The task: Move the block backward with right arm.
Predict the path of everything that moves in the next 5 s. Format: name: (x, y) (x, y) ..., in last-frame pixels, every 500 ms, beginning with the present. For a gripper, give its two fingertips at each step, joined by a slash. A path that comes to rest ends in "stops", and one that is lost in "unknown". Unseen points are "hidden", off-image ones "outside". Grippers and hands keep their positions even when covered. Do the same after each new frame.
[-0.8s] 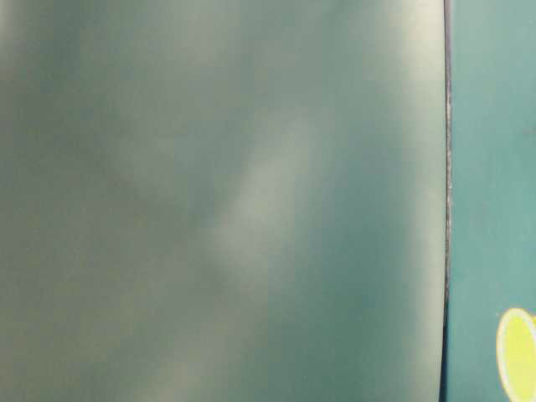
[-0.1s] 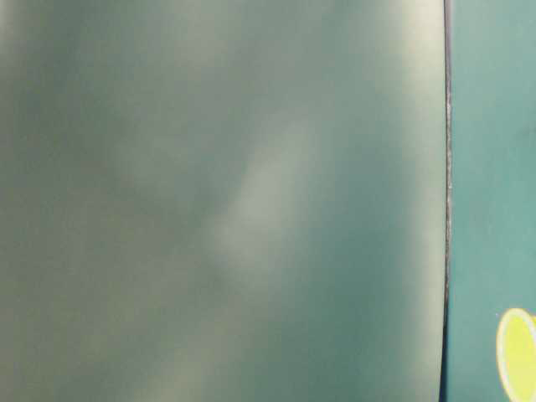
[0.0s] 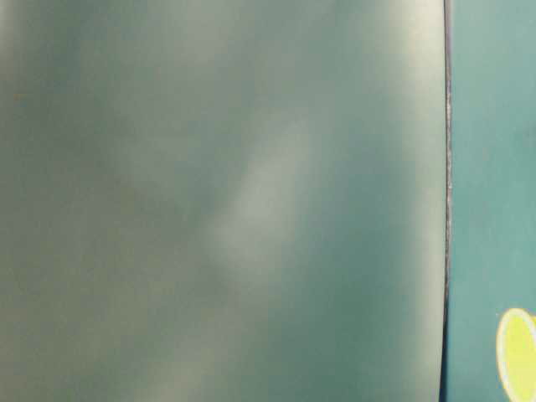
orange block: hidden hidden hidden hidden hidden hidden (499, 90) (467, 82) (432, 84) (403, 104) (378, 121)
black robot gripper: outside outside outside outside (534, 57)/(528, 85) outside (514, 80)/(499, 89) (481, 73)/(464, 82) (445, 77)/(431, 83) (414, 100)/(406, 101) (386, 120)/(381, 118)

